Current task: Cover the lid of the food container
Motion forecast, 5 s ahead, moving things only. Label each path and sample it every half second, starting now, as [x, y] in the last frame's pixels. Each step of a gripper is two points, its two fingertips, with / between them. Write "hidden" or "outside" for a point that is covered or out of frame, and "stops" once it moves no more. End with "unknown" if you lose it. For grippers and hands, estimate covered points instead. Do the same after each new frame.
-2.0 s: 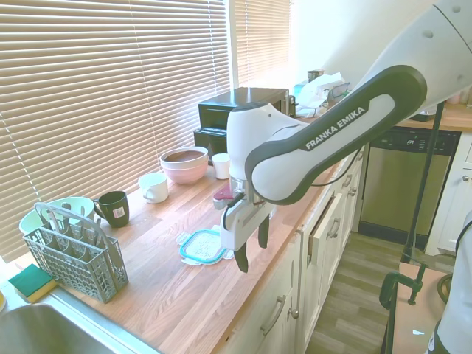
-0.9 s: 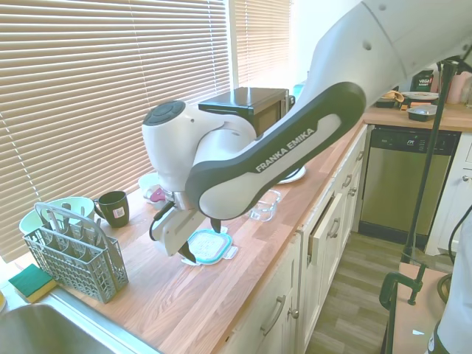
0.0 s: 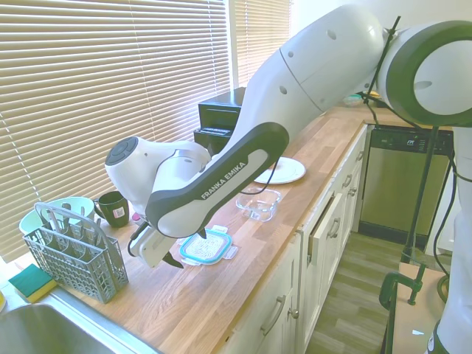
clear lid with blue rim: [206, 246] [206, 246] [209, 243] [212, 239] [213, 236] [218, 231] [221, 228] [222, 226] [215, 225] [202, 221] [198, 214]
robot gripper: [183, 268]/[205, 238] [188, 271]/[209, 242] [192, 264]/[211, 235] [196, 257]/[213, 228] [196, 253]/[213, 225] [201, 247]/[215, 224] [207, 242]/[214, 229] [206, 239]/[210, 233] [198, 233]/[202, 228] [187, 217]/[191, 214] [188, 202]/[193, 199]

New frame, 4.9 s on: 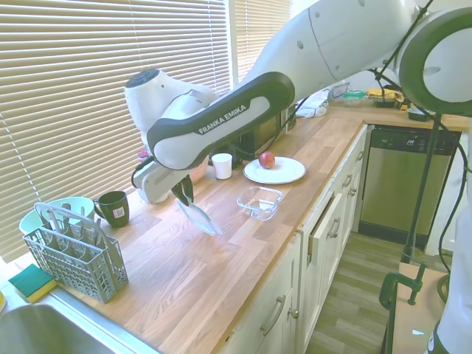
clear lid with blue rim: [198, 217] [200, 207] [202, 199] [207, 200] [217, 195] [231, 191] [239, 192] [243, 192] [244, 190] [248, 188] [252, 186]
robot gripper: [187, 206]/[192, 202] [192, 193]/[196, 189] [196, 183]/[200, 179] [202, 184]/[206, 180] [213, 178]/[217, 175] [228, 175]/[231, 171] [236, 176]/[239, 172] [239, 176]/[243, 172] [241, 174]/[245, 170] [247, 171]/[251, 168] [253, 169]/[256, 165]

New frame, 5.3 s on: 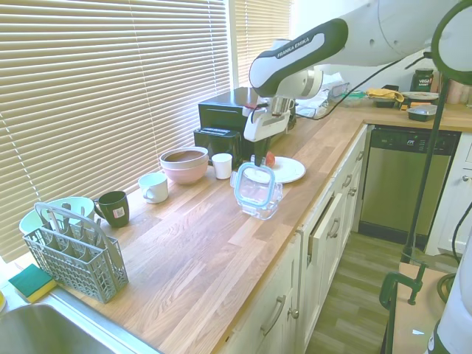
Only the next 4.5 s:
clear lid with blue rim: [255, 185] [256, 189] [255, 192] [255, 195] [255, 196] [254, 197] [253, 198] stops
robot gripper: [257, 167]/[260, 164] [261, 172]/[264, 169] [263, 177]/[266, 174] [265, 182]/[268, 180] [266, 186]/[270, 183] [265, 187]/[269, 185] [264, 188]/[268, 186] [263, 188]/[267, 186] stops

